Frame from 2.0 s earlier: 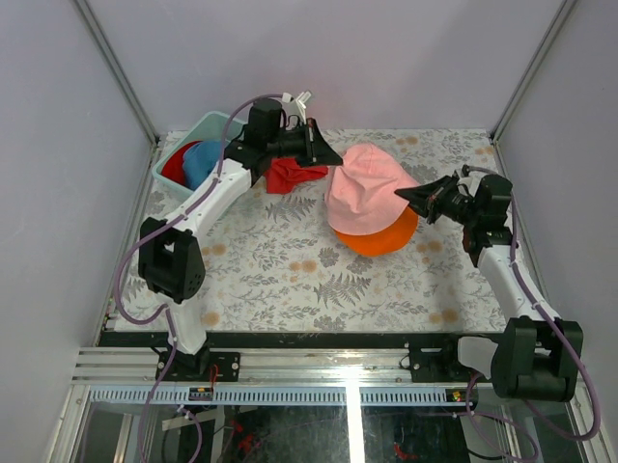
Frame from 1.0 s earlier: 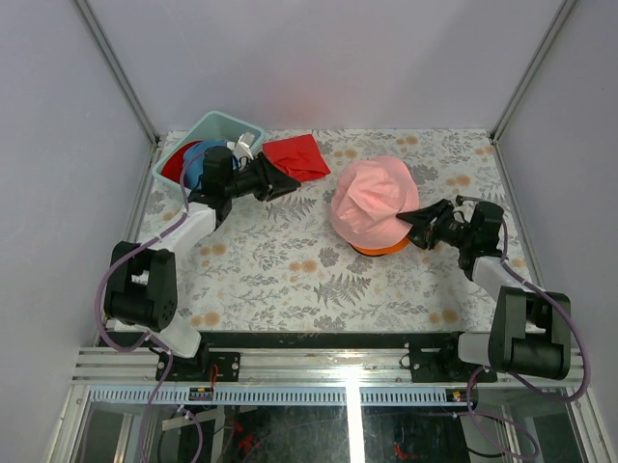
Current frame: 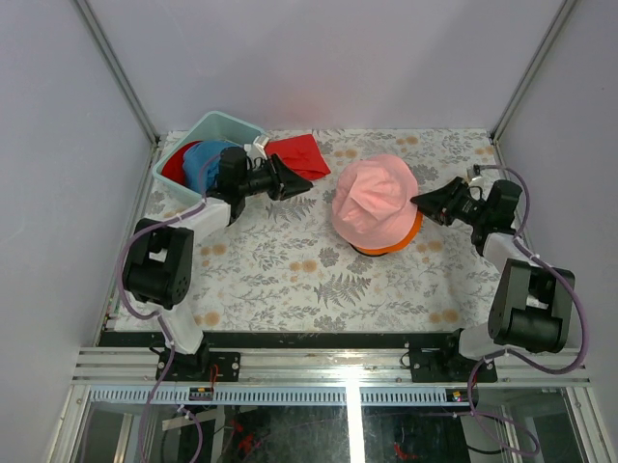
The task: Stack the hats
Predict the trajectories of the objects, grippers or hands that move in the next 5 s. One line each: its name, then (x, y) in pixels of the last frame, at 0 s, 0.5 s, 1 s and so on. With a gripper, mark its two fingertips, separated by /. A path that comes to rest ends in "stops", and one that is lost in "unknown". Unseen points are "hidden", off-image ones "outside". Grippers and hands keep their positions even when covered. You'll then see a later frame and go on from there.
robot's left gripper: (311, 187)/(313, 184) (315, 189)/(316, 186) (317, 189)/(318, 186) (326, 207)/(327, 204) (337, 216)/(338, 212) (336, 225)/(337, 220) (335, 223)/(337, 218) (339, 218)/(342, 213) (343, 211)/(343, 211) (332, 210)/(332, 210) (332, 208)/(332, 208)
robot's right gripper: (412, 198)/(413, 204) (420, 197)/(420, 197) (421, 194)/(421, 194) (424, 185)/(424, 185) (424, 183)/(424, 183) (423, 188)/(423, 188) (423, 188)/(423, 188) (422, 189)/(422, 189) (423, 189)/(423, 189) (419, 203)/(419, 203) (415, 216)/(415, 216)

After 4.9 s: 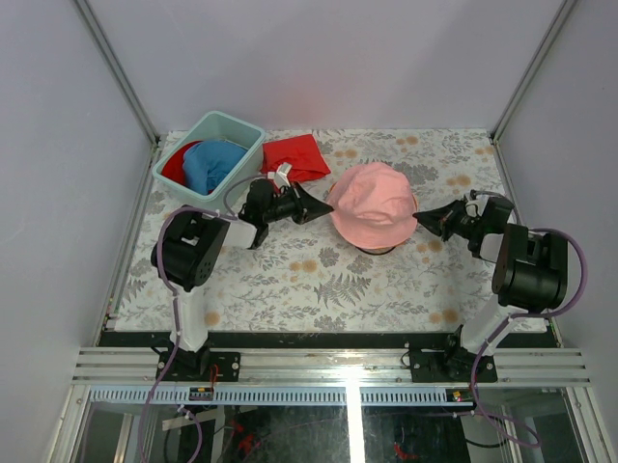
pink bucket hat: (373, 205) (374, 205) (373, 206) (373, 206) (373, 206) (373, 206) (372, 213) (370, 219) stops
orange hat: (373, 207) (374, 207) (374, 208) (374, 208) (374, 208) (374, 208) (373, 214) (373, 220) stops
black wire hat stand: (376, 228) (376, 228) (376, 228) (376, 228) (376, 228) (376, 228) (374, 233) (373, 239) stops
robot's left gripper: (331, 207)/(331, 207) (333, 209)/(333, 209) (335, 208)/(335, 208) (320, 209)/(323, 202) (319, 154)/(323, 149) (343, 177)/(346, 172) (344, 187)/(347, 183) (337, 196)/(340, 192) (280, 133)/(290, 123) (194, 142)/(217, 130) (184, 160)/(213, 150)
robot's right gripper: (414, 216)/(414, 216) (417, 215)/(417, 215) (416, 210)/(418, 216) (428, 195)/(435, 206) (405, 142)/(414, 151) (385, 158)/(395, 166) (379, 172)/(388, 180) (381, 188)/(392, 195) (399, 178)/(418, 189) (407, 171)/(429, 184) (403, 183)/(423, 196)

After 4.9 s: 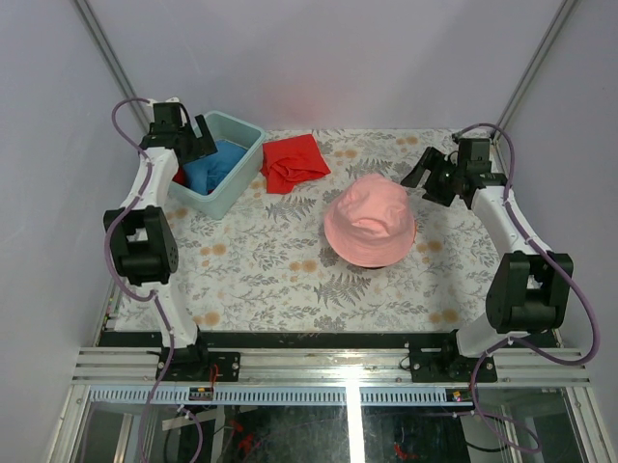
blue bucket hat: (211, 165) (212, 165) (220, 146) (246, 94) (307, 105) (317, 112) (329, 139) (323, 153) (318, 144) (318, 149) (318, 154)
robot's left gripper: (186, 160)/(214, 150) (189, 163)/(212, 157) (203, 140)/(203, 140) (223, 97)/(223, 96) (278, 110)/(278, 110) (293, 122)/(293, 122) (263, 133)/(262, 109) (279, 167)/(274, 143) (299, 170)/(287, 147) (301, 162)/(287, 139) (299, 158)/(287, 141)
robot's right gripper: (403, 182)/(424, 195) (404, 181)/(425, 195) (407, 175)/(428, 187) (393, 144)/(410, 150) (342, 132)/(355, 129) (316, 146)/(330, 144) (327, 134)/(327, 134) (321, 143)/(321, 143) (327, 120)/(327, 120) (332, 120)/(332, 120) (336, 126)/(336, 126)

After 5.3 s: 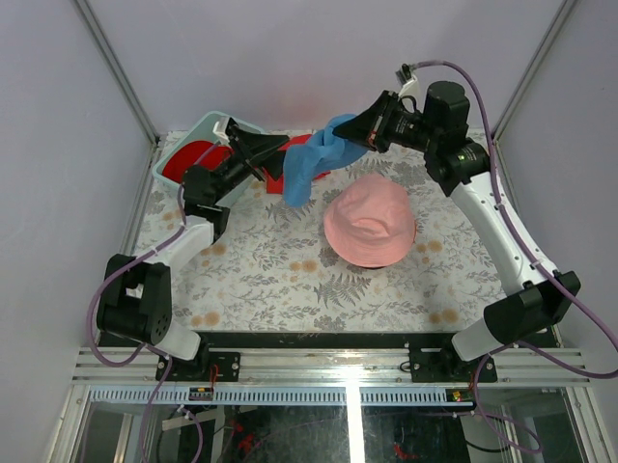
blue bucket hat: (318, 157) (339, 157) (371, 175) (382, 198) (372, 205) (367, 208) stops
robot's left gripper: (298, 149)/(289, 137) (319, 141)/(319, 141) (363, 157)/(363, 157) (367, 173)/(367, 173) (344, 163)/(344, 163) (340, 181)/(340, 181) (338, 188)/(338, 188) (338, 190)/(338, 190) stops
robot's right gripper: (335, 130)/(335, 130) (352, 131)/(352, 131) (396, 152)/(396, 152) (396, 197)/(397, 198) (379, 182)/(397, 192) (410, 199)/(431, 211) (412, 217)/(416, 225) (407, 214)/(410, 225) (407, 220)/(411, 232) (409, 214)/(410, 223) (407, 222)/(407, 225)

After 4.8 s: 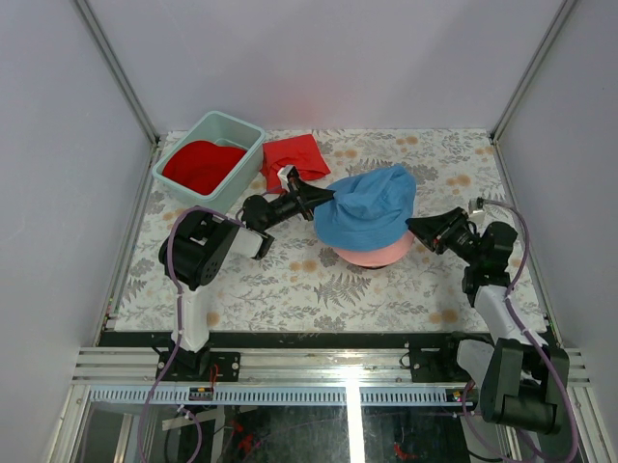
blue bucket hat: (367, 209) (366, 209) (367, 210) (370, 212) (369, 212) (368, 212) (368, 211) (368, 211) (372, 210) (372, 214) (369, 225)
robot's left gripper: (338, 191)/(338, 191) (337, 196)/(337, 196) (338, 198)/(338, 198) (343, 203)/(343, 203) (342, 203)/(342, 203) (341, 201)/(341, 201) (342, 199)/(342, 199) (342, 196)/(342, 196) (333, 188)/(333, 188) (333, 194)/(333, 194) (331, 215)/(331, 215)
robot's right gripper: (408, 219)/(408, 223) (408, 217)/(408, 219) (411, 226)/(411, 226) (413, 234)/(413, 234) (420, 210)/(422, 220) (423, 192)/(424, 203) (407, 184)/(406, 193) (409, 195)/(409, 195) (413, 191)/(413, 191) (411, 193)/(411, 193) (406, 208)/(406, 208)

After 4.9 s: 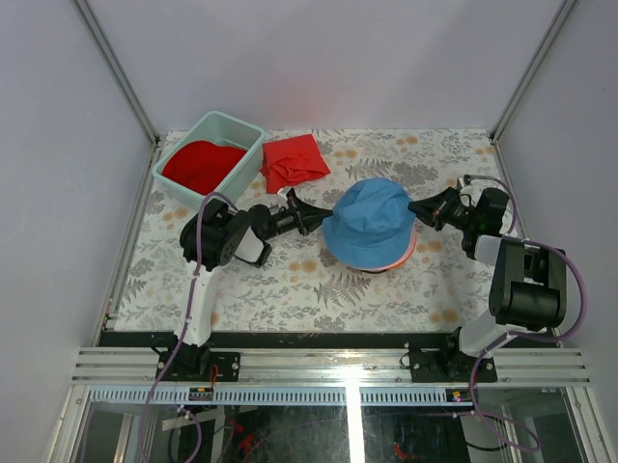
pink bucket hat: (372, 227) (370, 230) (371, 232) (369, 241) stops
orange hat: (374, 228) (372, 231) (372, 233) (370, 241) stops
blue bucket hat: (370, 225) (368, 229) (369, 230) (368, 239) stops
black wire hat stand: (373, 247) (370, 250) (370, 252) (369, 259) hidden hidden hidden hidden hidden hidden hidden
robot's left gripper: (332, 212)/(332, 212) (328, 225)/(328, 225) (328, 221)/(328, 221) (327, 223)/(327, 223) (325, 227)/(325, 227) (306, 229)/(305, 225) (264, 138)/(268, 129) (214, 135)/(229, 117) (187, 152)/(213, 139) (197, 175)/(224, 166) (208, 179)/(208, 179)
robot's right gripper: (406, 206)/(406, 206) (404, 217)/(404, 217) (403, 208)/(408, 218) (411, 215)/(417, 228) (412, 238)/(420, 252) (423, 241)/(433, 255) (438, 216)/(453, 233) (436, 205)/(453, 223) (431, 201)/(449, 220) stops

